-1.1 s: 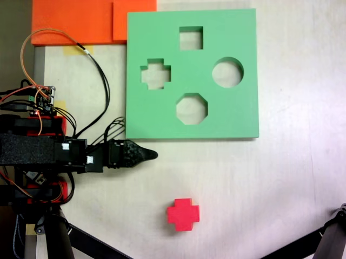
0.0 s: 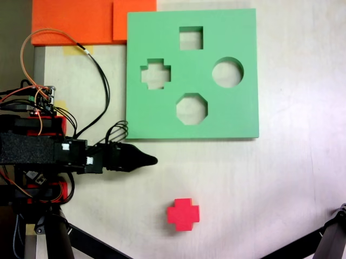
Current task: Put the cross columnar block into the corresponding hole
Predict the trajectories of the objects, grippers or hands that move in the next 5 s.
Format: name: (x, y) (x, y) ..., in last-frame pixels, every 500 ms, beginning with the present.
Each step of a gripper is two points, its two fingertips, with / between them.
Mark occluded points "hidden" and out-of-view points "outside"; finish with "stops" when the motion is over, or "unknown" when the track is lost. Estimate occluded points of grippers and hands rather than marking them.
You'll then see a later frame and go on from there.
red cross-shaped block: (184, 214) (184, 214) (184, 214) (184, 214) (184, 214) (184, 214) hidden hidden (180, 213) (174, 185) (153, 112)
gripper: (153, 160)/(129, 158) (120, 180)/(101, 163) (114, 174)/(92, 157) (156, 182)/(106, 147) (197, 191)/(150, 154) (193, 222)/(154, 179) (197, 227)/(161, 185) (183, 218)/(160, 189) (181, 219)/(159, 190) (176, 197)/(150, 170) (164, 114)/(128, 104)

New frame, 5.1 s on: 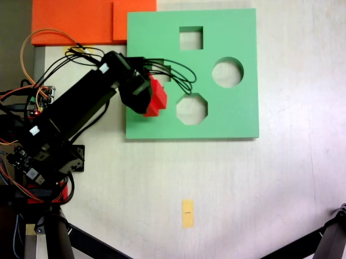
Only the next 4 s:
red cross-shaped block: (149, 96) (147, 82) (154, 68) (154, 67) (154, 68) (154, 71) stops
gripper: (160, 106)/(124, 99) (162, 90)/(127, 86) (170, 71)/(135, 70) (164, 73)/(129, 71) (165, 74)/(130, 73) (171, 75)/(137, 73) (190, 63)/(132, 63) (172, 122)/(141, 122) (159, 152)/(133, 153)

